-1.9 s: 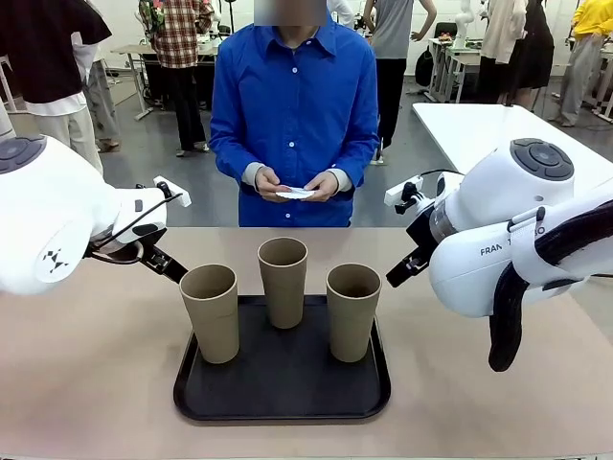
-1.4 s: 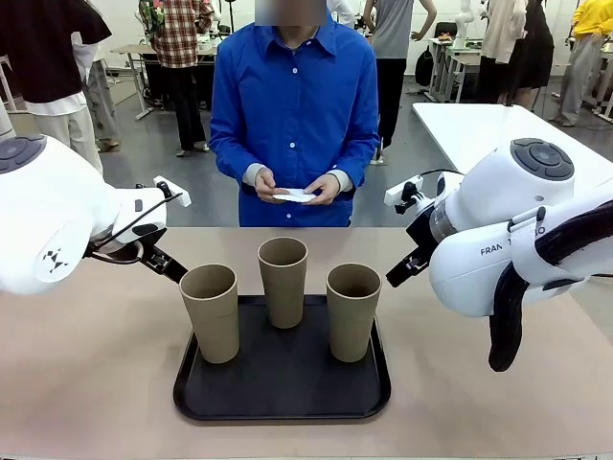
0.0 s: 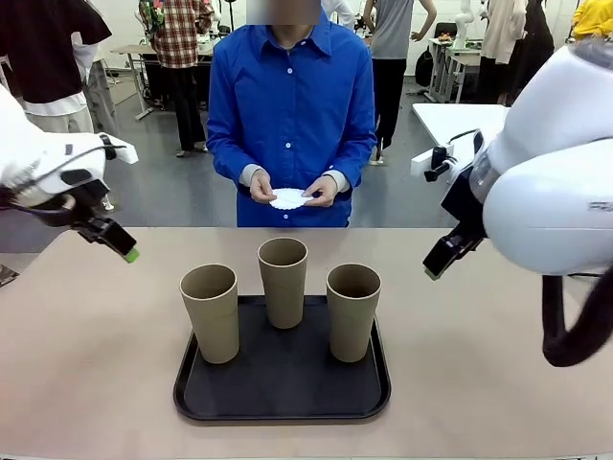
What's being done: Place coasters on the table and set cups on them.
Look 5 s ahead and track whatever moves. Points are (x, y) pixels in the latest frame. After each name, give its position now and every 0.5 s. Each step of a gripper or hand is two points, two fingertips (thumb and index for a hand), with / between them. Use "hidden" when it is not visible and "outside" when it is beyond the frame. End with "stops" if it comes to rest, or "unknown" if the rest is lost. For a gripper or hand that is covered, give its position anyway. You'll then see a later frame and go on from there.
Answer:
white scalloped paper coaster: (289, 197) (289, 197) (288, 197) (288, 198) (288, 198) (291, 200) (344, 220) (429, 248) (468, 263) (471, 267) (470, 267)
white scalloped paper coaster: (288, 199) (288, 199) (287, 198) (287, 200) (288, 200) (289, 201) (287, 200) (283, 195) (278, 194) (276, 193) (271, 192)
hand on the left: (271, 193)/(277, 197) (273, 194)/(275, 199) (275, 195)/(273, 201) (276, 196)/(273, 202) (276, 197)/(272, 203) (277, 198)/(275, 204) (275, 197)/(276, 203) (269, 194)/(275, 200) (265, 193)/(271, 200) (262, 192)/(270, 199) (257, 191)/(267, 197)
hand on the right: (303, 195)/(305, 203) (302, 194)/(303, 202) (302, 194)/(302, 201) (301, 194)/(302, 203) (300, 195)/(302, 204) (302, 199)/(303, 207) (350, 214)/(352, 221) (425, 236)/(433, 237) (460, 247)/(471, 246) (376, 218)/(375, 226) (288, 193)/(281, 202)
robot's left gripper: (133, 258)/(99, 239) (100, 262)/(69, 243) (108, 264)/(79, 251) (70, 243)/(73, 272) (27, 237)/(33, 283) outside stops
robot's right gripper: (467, 247)/(431, 273) (496, 255)/(456, 285) (498, 258)/(457, 280) (543, 309)/(518, 283) (573, 304)/(564, 254) (607, 307)/(598, 254) stops

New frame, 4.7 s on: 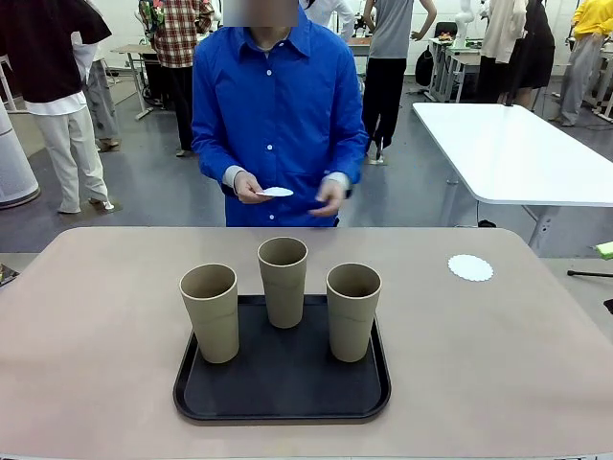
white scalloped paper coaster: (275, 192) (268, 193) (267, 194) (279, 195) (289, 195) (289, 196) (288, 197) (290, 197) (284, 196) stops
hand on the left: (262, 191)/(270, 197) (255, 192)/(264, 198) (256, 193)/(263, 199) (269, 193)/(275, 200) (278, 193)/(282, 200) (279, 194)/(282, 201) (277, 194)/(280, 201) (279, 195)/(282, 202) (273, 193)/(275, 201) (271, 192)/(273, 199) (269, 190)/(275, 198)
hand on the right: (317, 198)/(309, 212) (277, 191)/(271, 199) (277, 192)/(271, 199) (289, 193)/(285, 201) (298, 193)/(294, 201) (298, 194)/(295, 202) (297, 194)/(294, 202) (298, 195)/(296, 203) (293, 193)/(291, 202) stops
robot's right gripper: (609, 307)/(599, 255) (609, 307)/(599, 255) (609, 307)/(599, 255) (609, 307)/(599, 255) (600, 291)/(588, 247) (524, 221)/(514, 212) (478, 227)/(466, 243) (477, 264)/(476, 282) (476, 260)/(476, 279) (446, 242)/(457, 274) (424, 263)/(434, 296)

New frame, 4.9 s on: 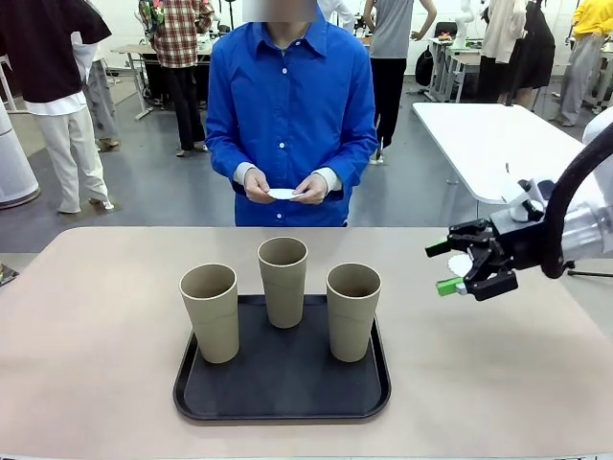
robot's right gripper: (427, 255)/(438, 289) (412, 289)/(424, 321) (411, 291)/(423, 323) (410, 292)/(422, 323) (390, 288)/(398, 315) (381, 291)/(391, 320) (371, 294)/(380, 325) (365, 303)/(376, 333) (353, 310)/(365, 342) (348, 309)/(361, 341) (342, 308)/(354, 339)

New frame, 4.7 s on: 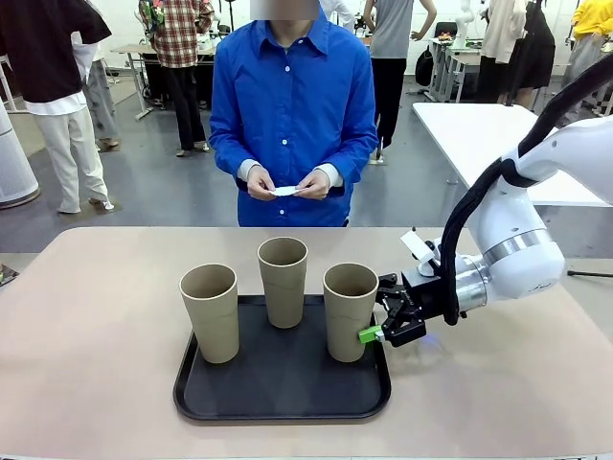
tall beige cup: (349, 311) (347, 311) (347, 311) (346, 311) (367, 290) (415, 220) (427, 201) (499, 162) (561, 128) (567, 124) (570, 123)
robot's right gripper: (347, 305)/(359, 337) (339, 311)/(351, 342) (335, 312)/(348, 344) (329, 325)/(331, 331) (344, 297)/(356, 326) (394, 218)/(409, 247) (400, 208)/(414, 235) (458, 179)/(464, 197) (557, 134)/(553, 140) (549, 135)/(548, 141) (551, 134)/(550, 140)

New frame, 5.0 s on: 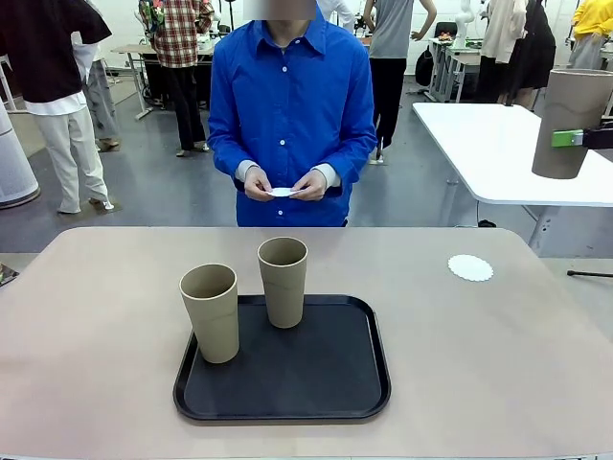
tall beige cup: (570, 123) (535, 151) (504, 185) (488, 211) (482, 218) (482, 218) (484, 223) (480, 230) stops
robot's right gripper: (551, 134)/(550, 140) (500, 158)/(503, 169) (492, 188)/(496, 203) (469, 218)/(475, 233) (468, 222)/(473, 237) (468, 222)/(473, 237) (467, 226)/(474, 242) (462, 232)/(468, 248) (463, 237)/(469, 252) (464, 236)/(470, 253) (466, 239)/(474, 258)

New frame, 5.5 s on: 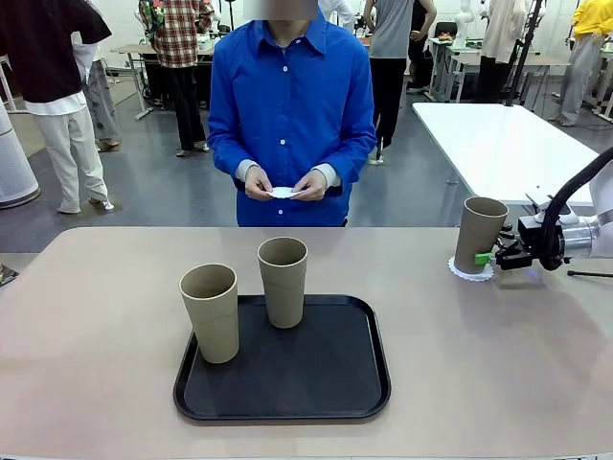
robot's right gripper: (467, 240)/(475, 258) (471, 238)/(480, 257) (477, 238)/(487, 256) (492, 236)/(502, 254) (519, 231)/(527, 246) (554, 243)/(556, 256) (552, 234)/(551, 253) (536, 213)/(522, 235) (533, 212)/(518, 232) stops

